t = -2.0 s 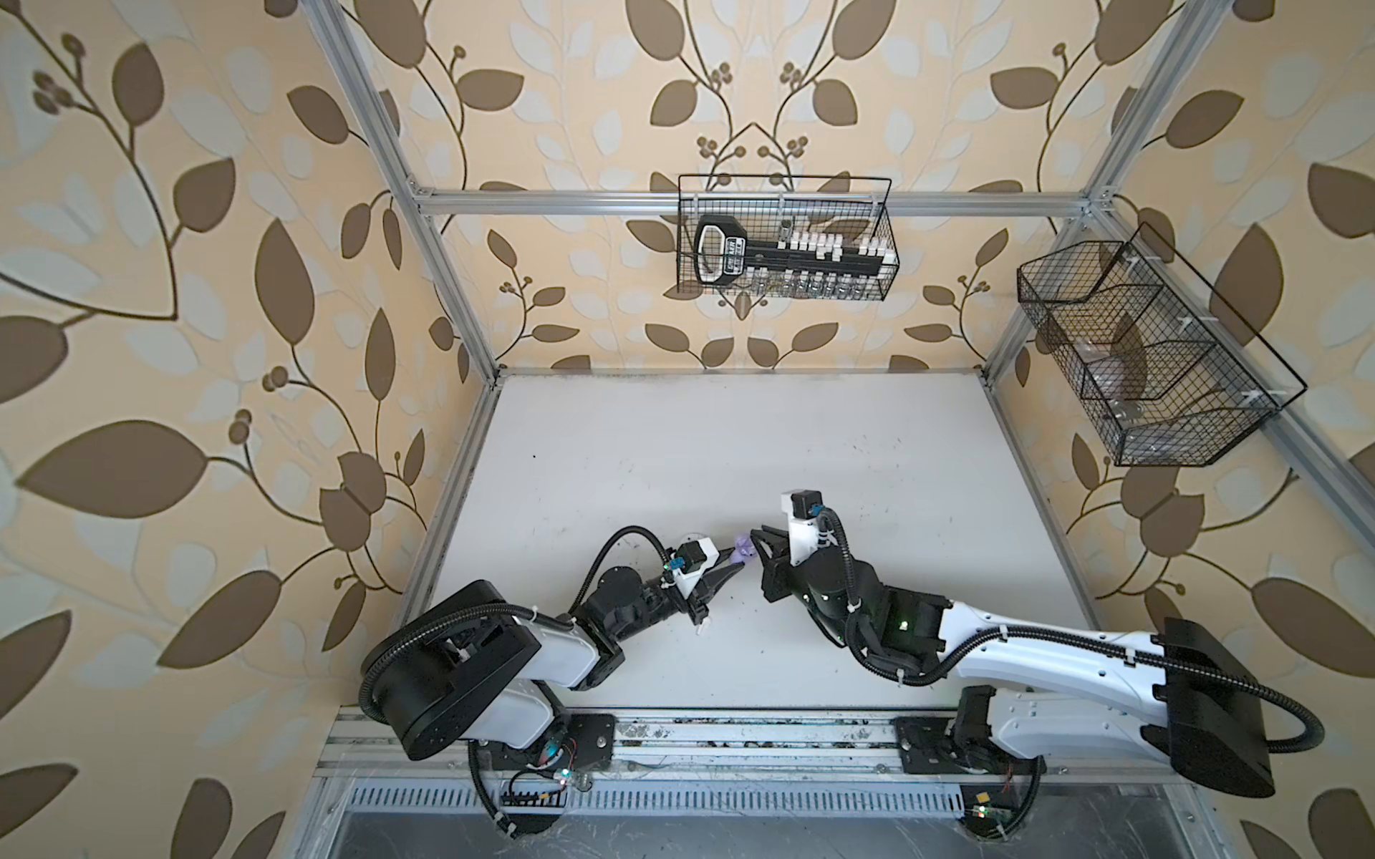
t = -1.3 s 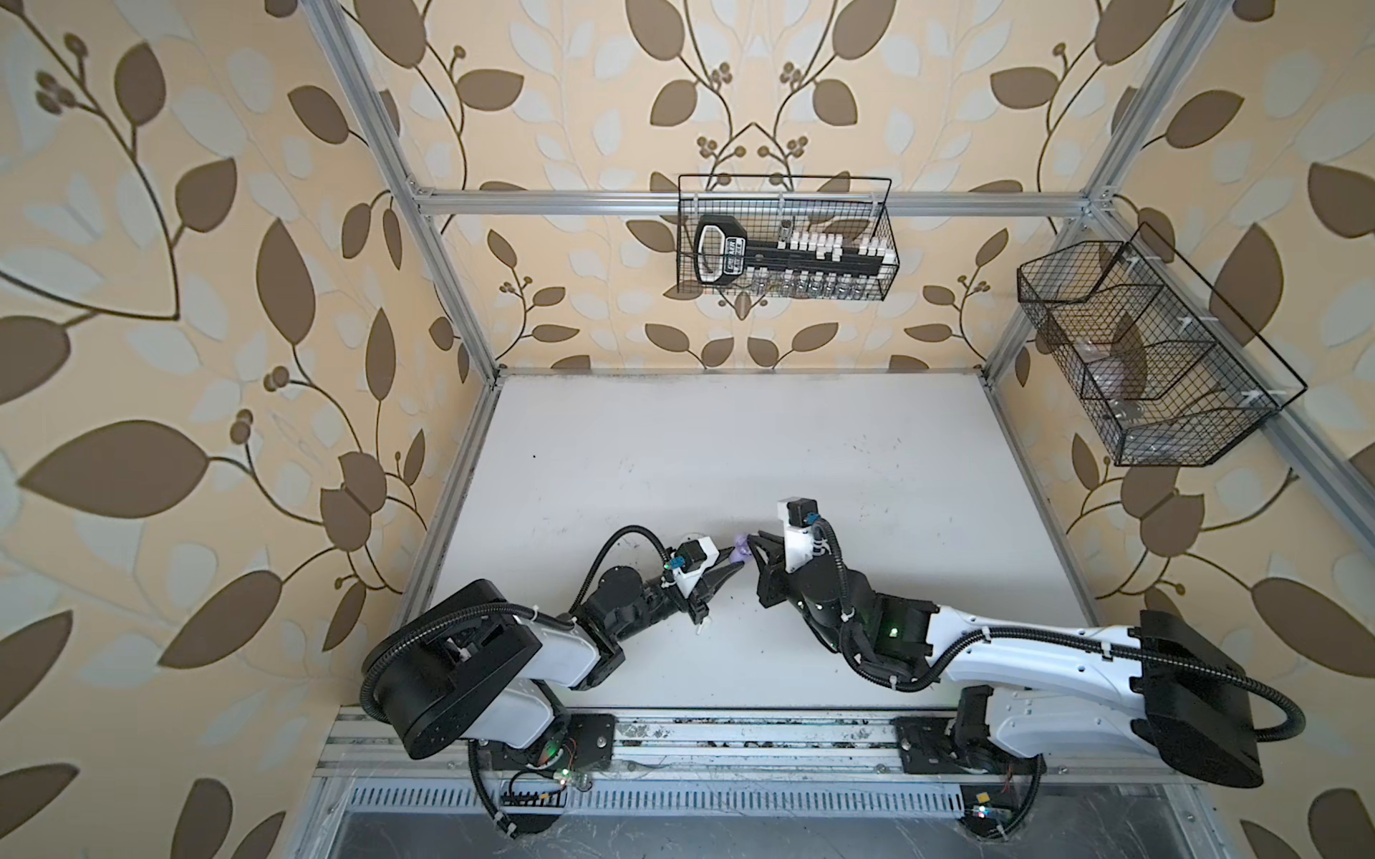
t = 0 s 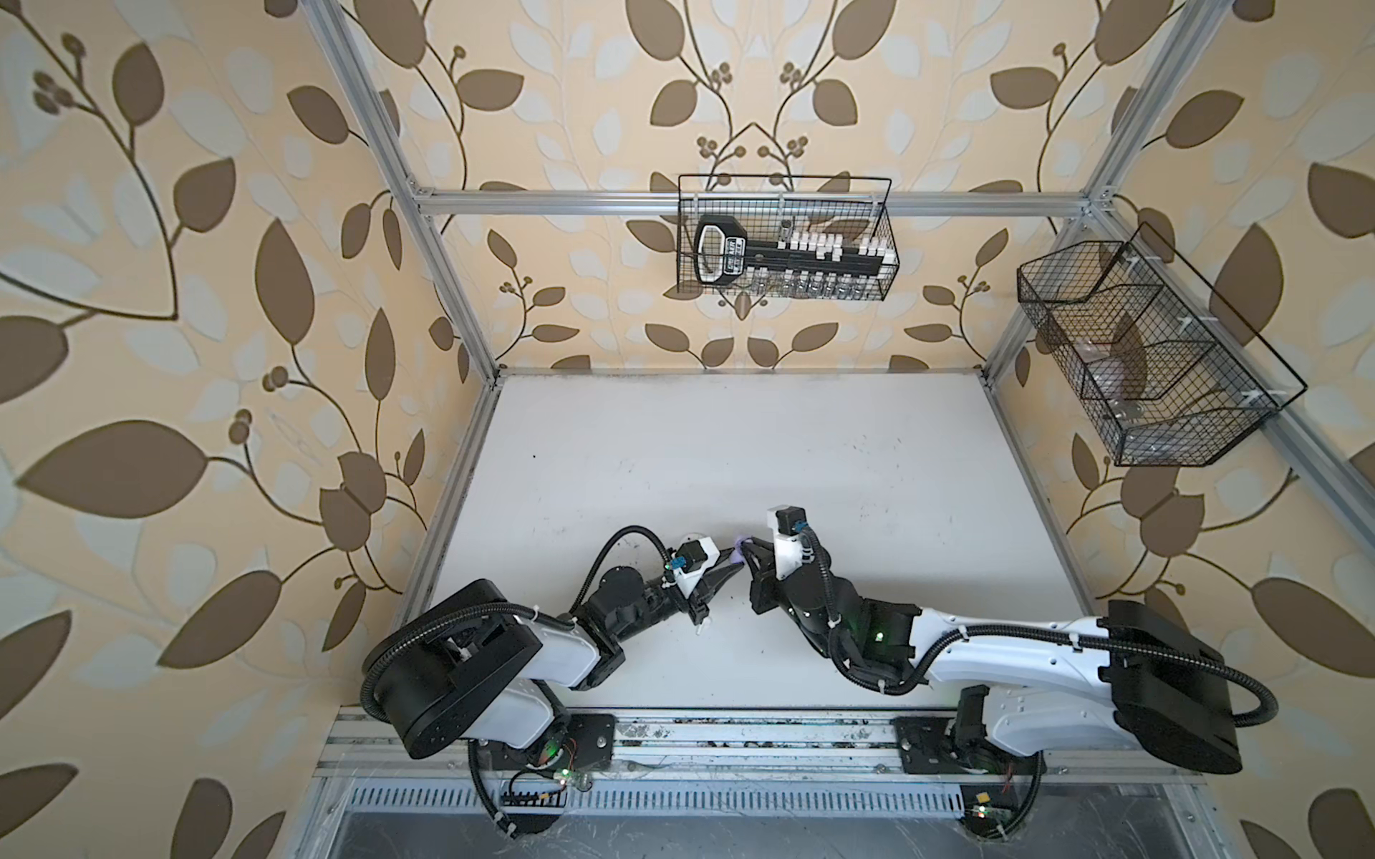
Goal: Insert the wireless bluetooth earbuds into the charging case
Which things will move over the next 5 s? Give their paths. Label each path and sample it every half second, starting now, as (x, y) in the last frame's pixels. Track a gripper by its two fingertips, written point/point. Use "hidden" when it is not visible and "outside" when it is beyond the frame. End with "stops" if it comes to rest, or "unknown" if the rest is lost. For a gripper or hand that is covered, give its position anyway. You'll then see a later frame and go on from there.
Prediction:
purple earbud charging case: (741, 548) (743, 548) (743, 548) (748, 549) (755, 551) (771, 564) (788, 592) (792, 589) (805, 558) (818, 528) (819, 520)
left gripper: (733, 550)/(743, 560) (733, 550)/(743, 560) (733, 550)/(743, 560) (738, 551)/(748, 563) (745, 553)/(755, 565) (762, 565)/(770, 579) (780, 592)/(784, 607) (784, 588)/(790, 603) (796, 556)/(805, 570) (807, 524)/(819, 537) (811, 514)/(821, 528)
right gripper: (739, 543)/(746, 537) (733, 548)/(741, 541) (735, 550)/(744, 543) (751, 530)/(758, 524) (769, 506)/(773, 500) (770, 507)/(772, 501) (759, 556)/(759, 549) (779, 574)/(779, 568) (809, 566)/(810, 558) (839, 557)/(841, 549) (853, 556)/(855, 548)

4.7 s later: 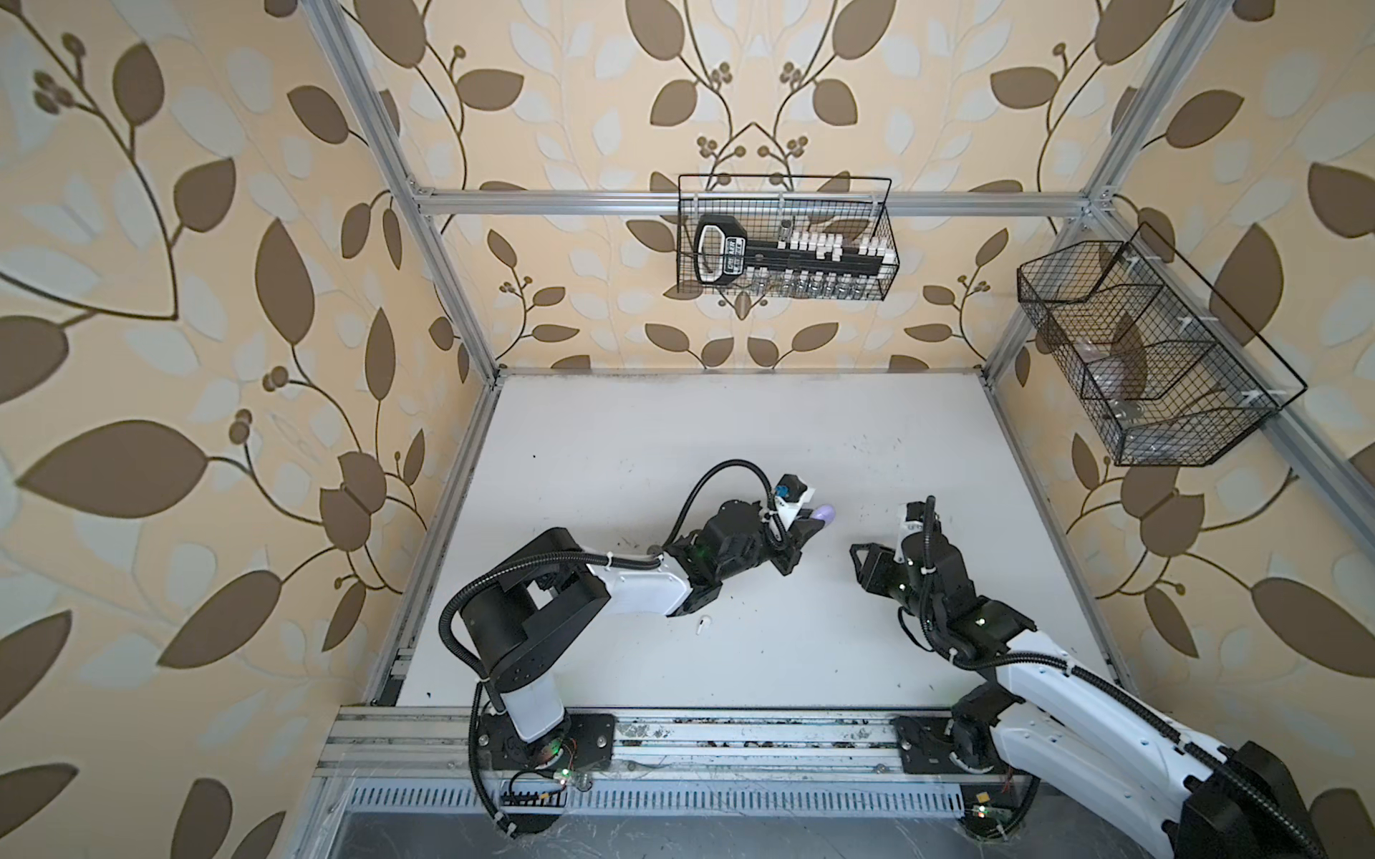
left gripper: (812, 511)/(825, 524) (810, 516)/(819, 530) (808, 520)/(815, 535) (808, 520)/(816, 541) (788, 522)/(792, 539) (795, 528)/(812, 542) (789, 529)/(812, 542) (760, 527)/(807, 546) (750, 527)/(813, 558) (740, 521)/(809, 548) (685, 516)/(752, 518)
right gripper: (851, 554)/(853, 545) (854, 558)/(857, 549) (856, 560)/(858, 552) (851, 560)/(853, 552) (849, 560)/(851, 552) (838, 564)/(840, 555) (819, 556)/(823, 543) (795, 527)/(805, 506) (783, 507)/(801, 484) (782, 497)/(802, 472) (792, 499)/(810, 468)

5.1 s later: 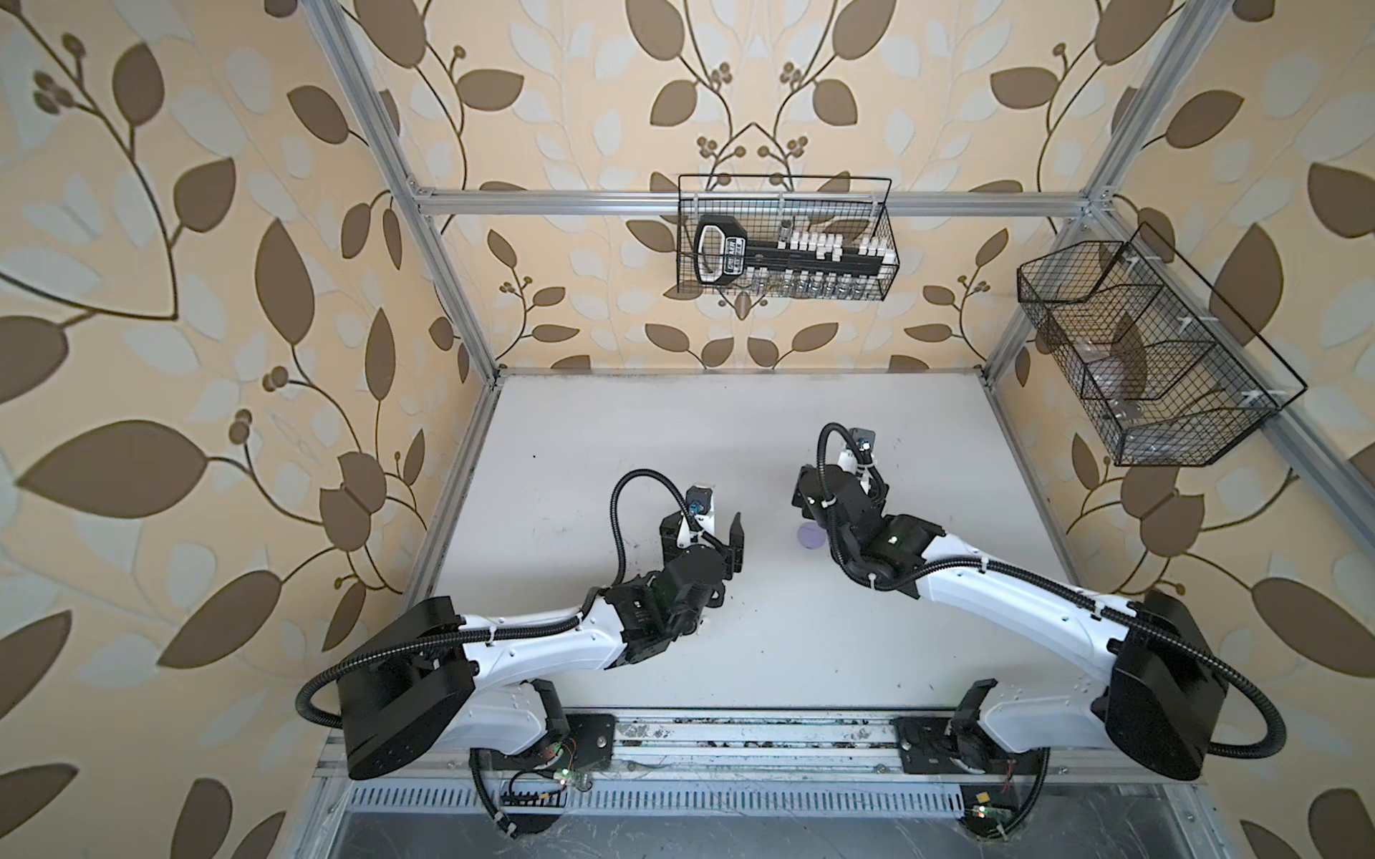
left gripper: (673, 515)/(739, 513) (647, 513)/(724, 513) (622, 522)/(694, 527) (597, 531)/(663, 540) (587, 539)/(652, 545) (586, 545)/(652, 545) (583, 547)/(650, 545) (582, 548)/(649, 545) (582, 548)/(649, 545) (591, 549)/(654, 548) (626, 556)/(672, 555)
right gripper: (795, 500)/(812, 468) (761, 528)/(761, 492) (727, 549)/(725, 512) (693, 569)/(689, 533) (674, 573)/(670, 538) (670, 568)/(665, 535) (669, 567)/(664, 533) (669, 567)/(663, 536) (671, 569)/(665, 542) (681, 573)/(674, 549) (715, 587)/(702, 562)

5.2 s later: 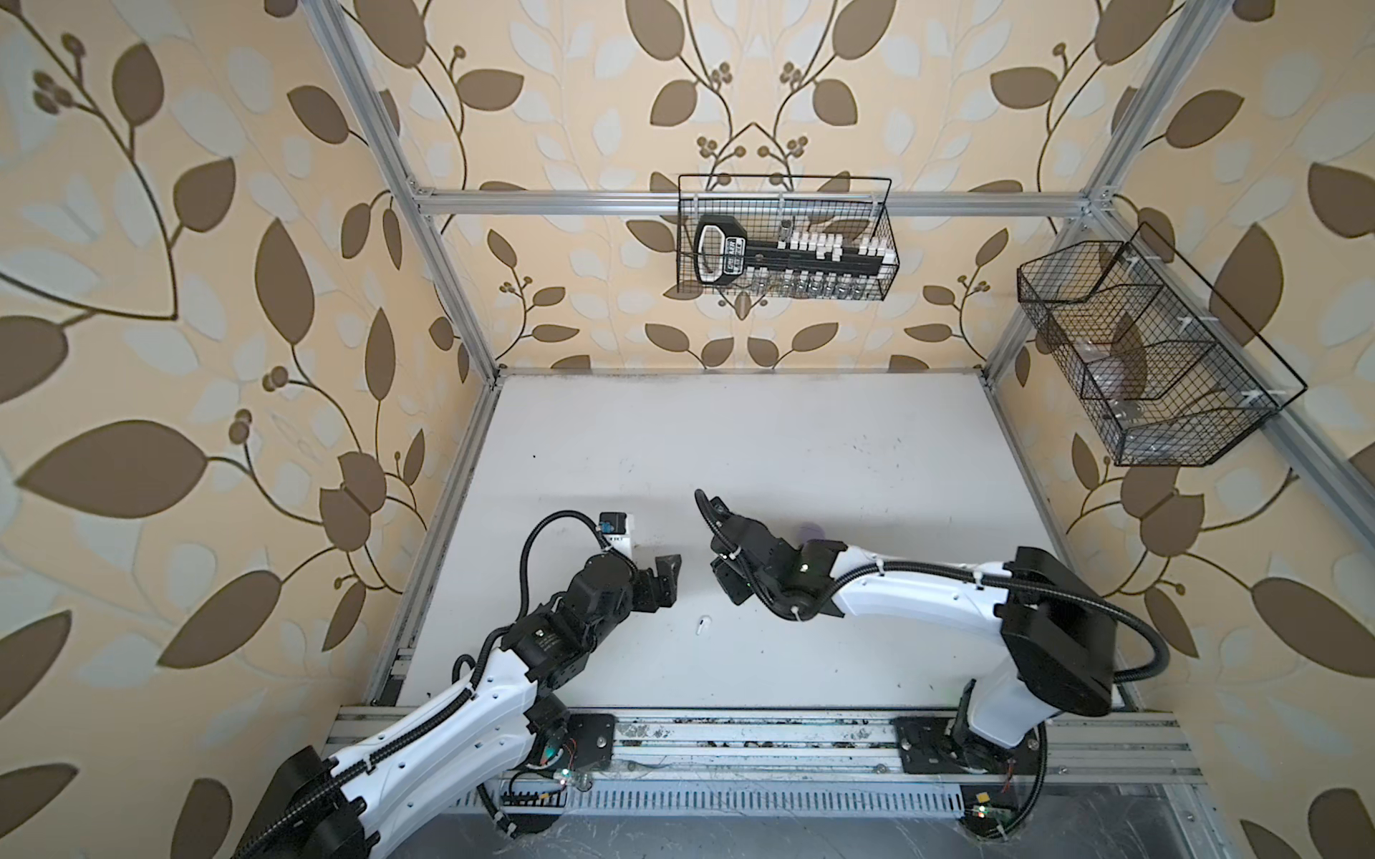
left gripper: (640, 558)/(679, 558) (694, 571)/(720, 581) (725, 582)/(743, 598) (738, 590)/(752, 607) (746, 594)/(757, 609) (752, 595)/(762, 609) stops
right gripper: (728, 593)/(713, 567) (750, 607)/(738, 585) (759, 612)/(757, 586) (760, 612)/(768, 581) (759, 612)/(771, 585) (758, 612)/(771, 587) (759, 612)/(772, 588) (762, 614)/(777, 587) (767, 612)/(791, 585) (772, 609)/(807, 583) (789, 593)/(824, 567)

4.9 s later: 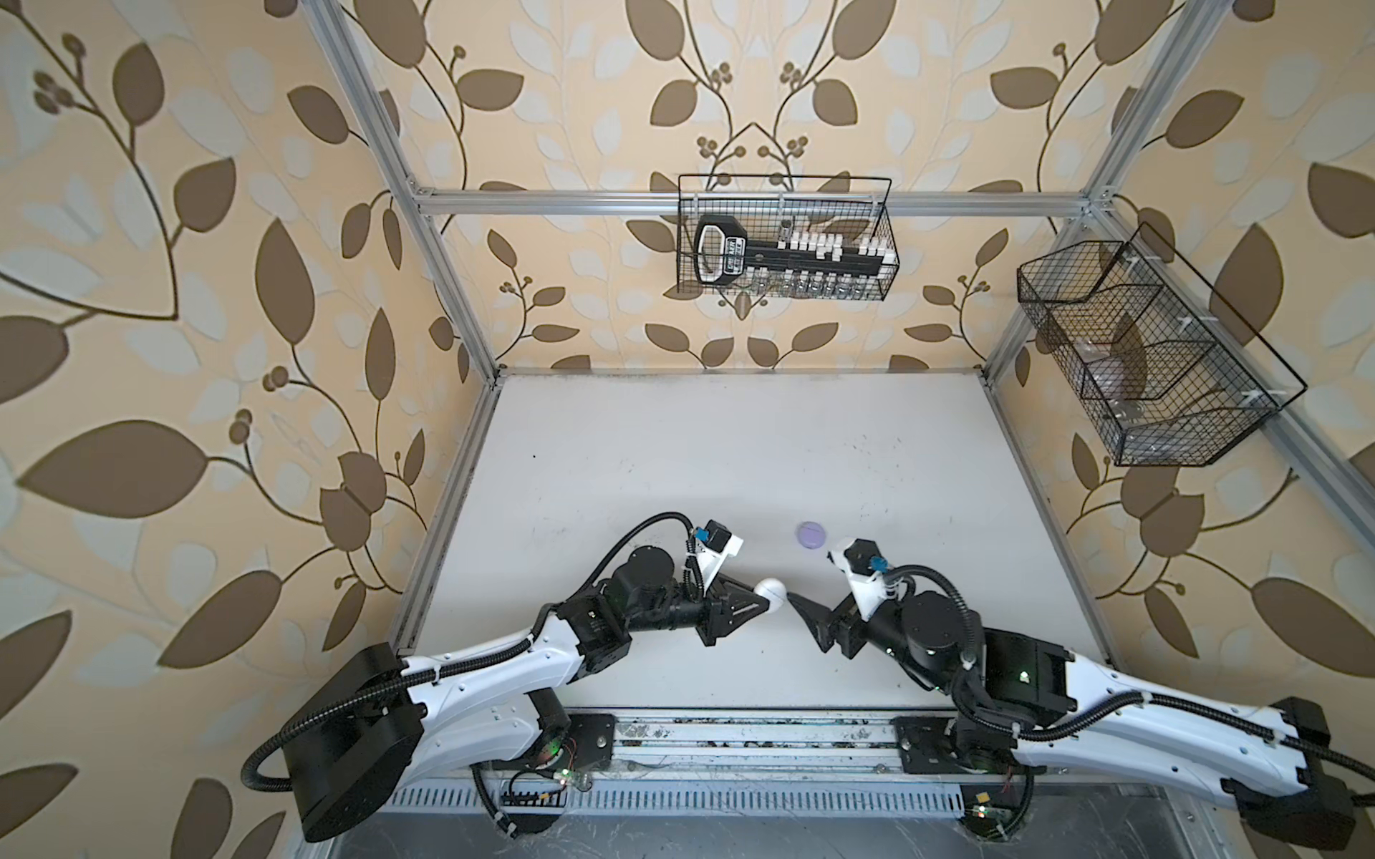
right gripper: (786, 595)/(827, 567) (797, 586)/(812, 569) (776, 595)/(784, 578) (773, 595)/(781, 576) (771, 595)/(778, 576) (772, 593)/(780, 578) stops

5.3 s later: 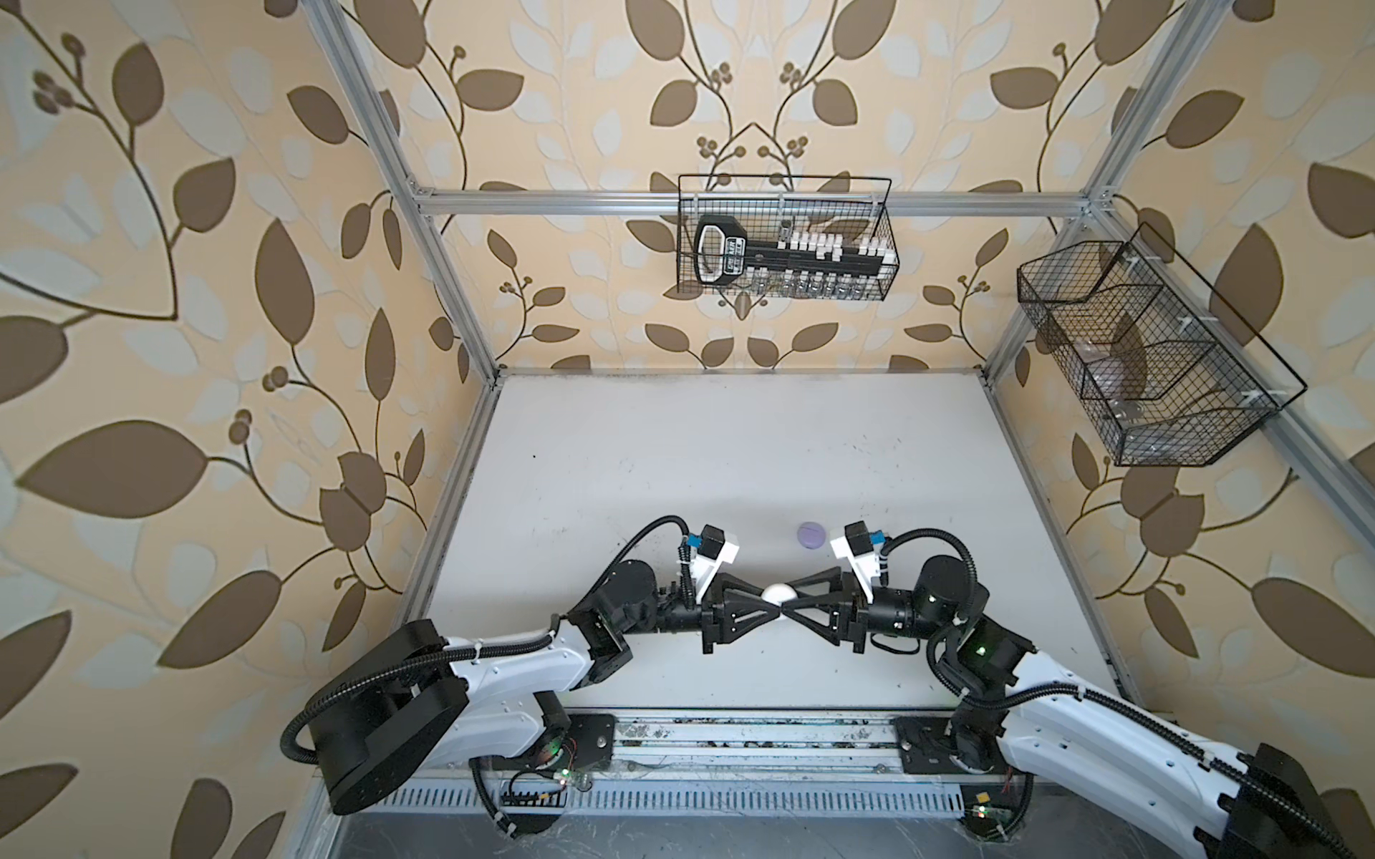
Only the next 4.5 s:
white earbud charging case: (778, 595) (765, 584) (751, 587) (742, 588) (738, 586) (733, 585) (733, 582) (725, 572) (710, 556) (690, 537)
left gripper: (771, 595)/(782, 610) (758, 580)/(769, 595) (743, 585)/(754, 599) (734, 588)/(745, 600) (730, 587)/(740, 599) (725, 585)/(736, 598) (724, 584)/(735, 597) (718, 576)/(728, 589) (704, 560)/(715, 573) (683, 543)/(698, 552)
right gripper: (782, 610)/(786, 584) (788, 591)/(804, 563) (770, 585)/(781, 571) (756, 588)/(765, 581) (747, 596)/(756, 587) (741, 594)/(749, 585) (740, 579)/(748, 571) (745, 572)/(751, 565) (744, 587)/(750, 579) (720, 631)/(724, 621)

